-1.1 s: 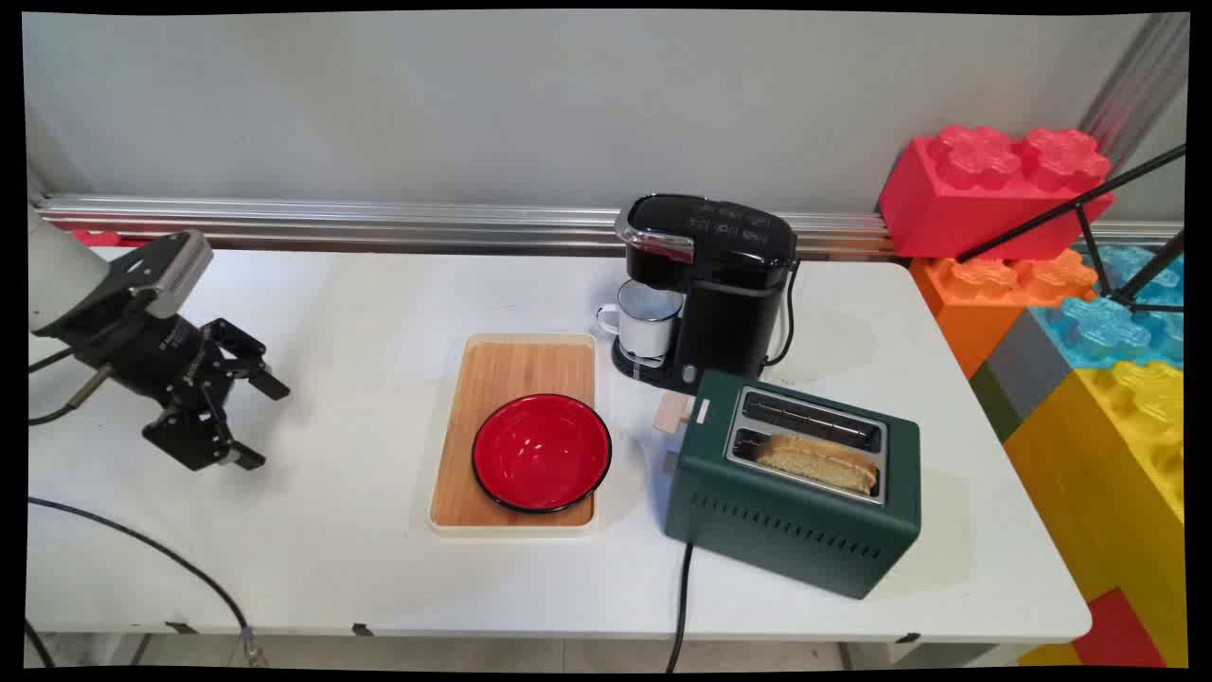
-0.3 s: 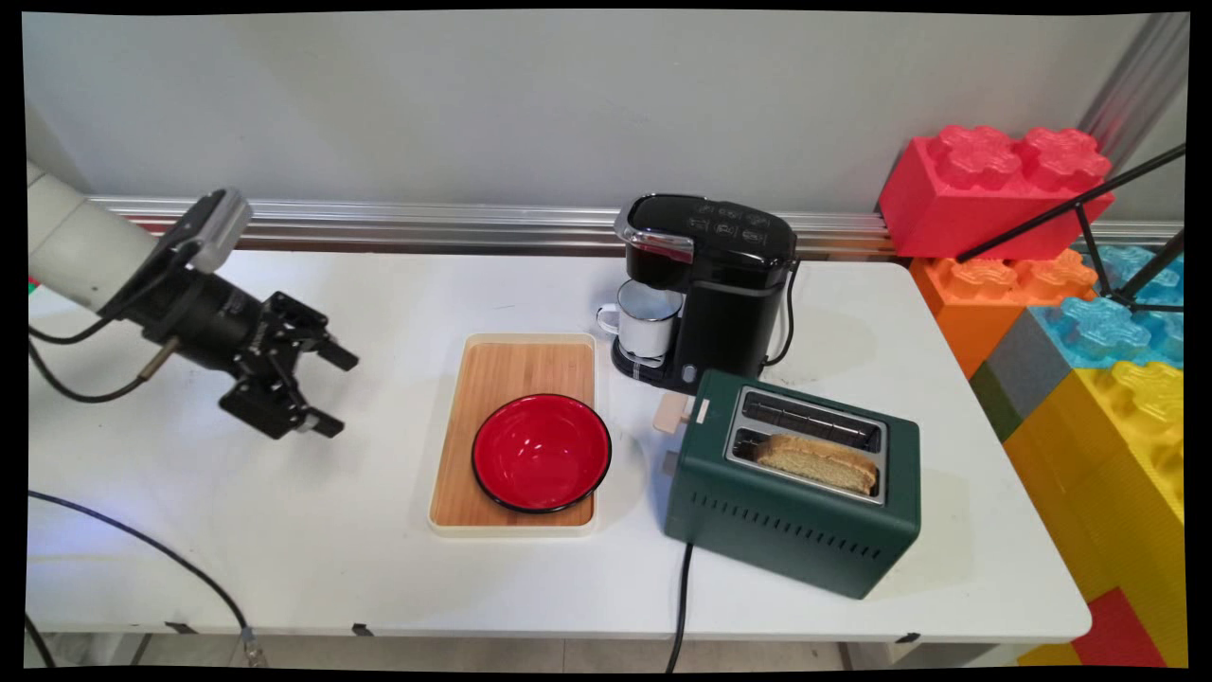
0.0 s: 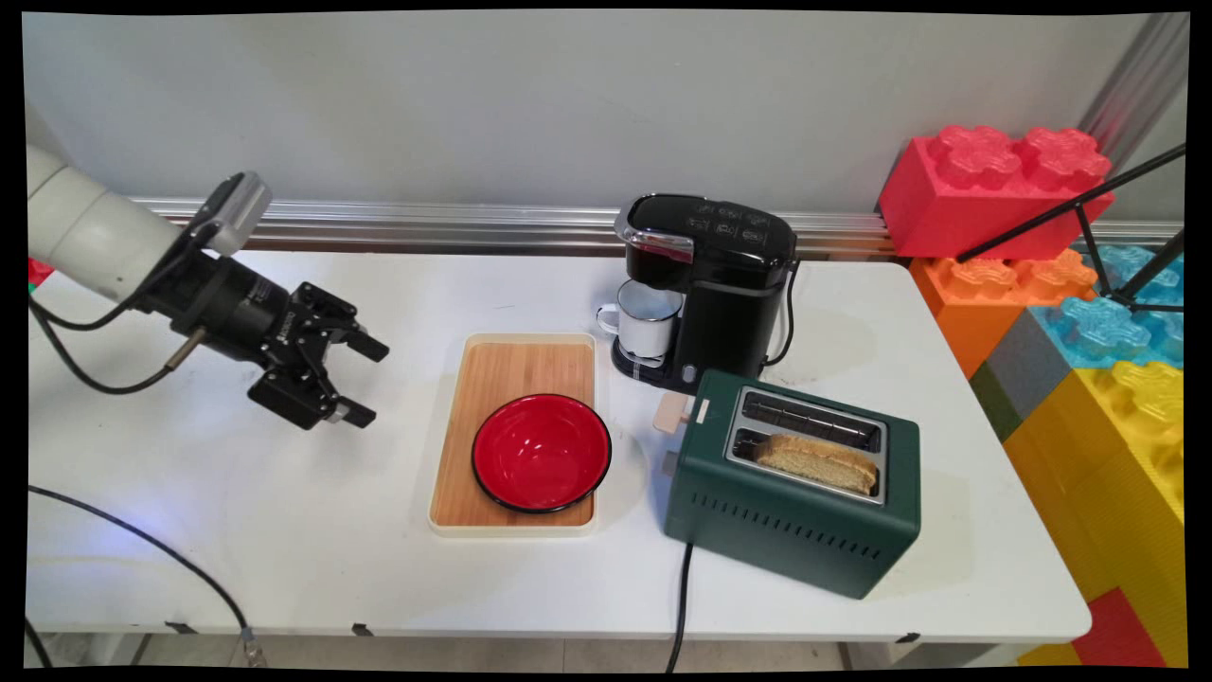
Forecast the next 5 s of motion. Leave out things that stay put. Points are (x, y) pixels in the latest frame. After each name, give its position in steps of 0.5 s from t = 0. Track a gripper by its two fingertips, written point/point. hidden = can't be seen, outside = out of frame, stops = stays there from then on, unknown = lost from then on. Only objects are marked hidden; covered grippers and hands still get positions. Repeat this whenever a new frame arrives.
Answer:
black robot gripper: (384, 354)/(369, 421) (410, 343)/(398, 408) (435, 337)/(422, 404) (459, 335)/(445, 402) (476, 364)/(469, 385) (525, 371)/(519, 380) (585, 370)/(579, 379) (617, 375)/(611, 384) (644, 381)/(639, 390) (668, 388)/(662, 396) (673, 396)/(667, 403)

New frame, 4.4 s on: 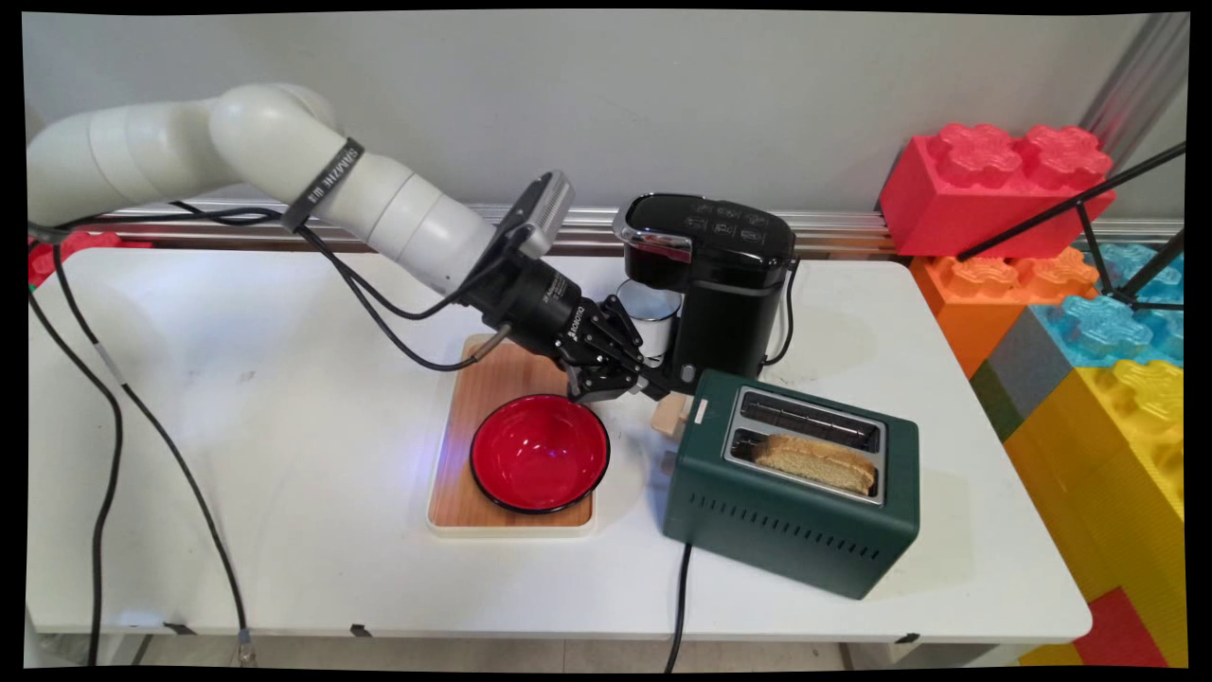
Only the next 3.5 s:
beige toaster lever: (670, 411) (669, 416) (668, 420) (666, 425) (663, 438) (662, 439) stops
black robot gripper: (667, 386)/(661, 394) (672, 394)/(666, 402) (677, 402)/(671, 410) (681, 410)/(676, 418) (676, 422)/(670, 430) stops

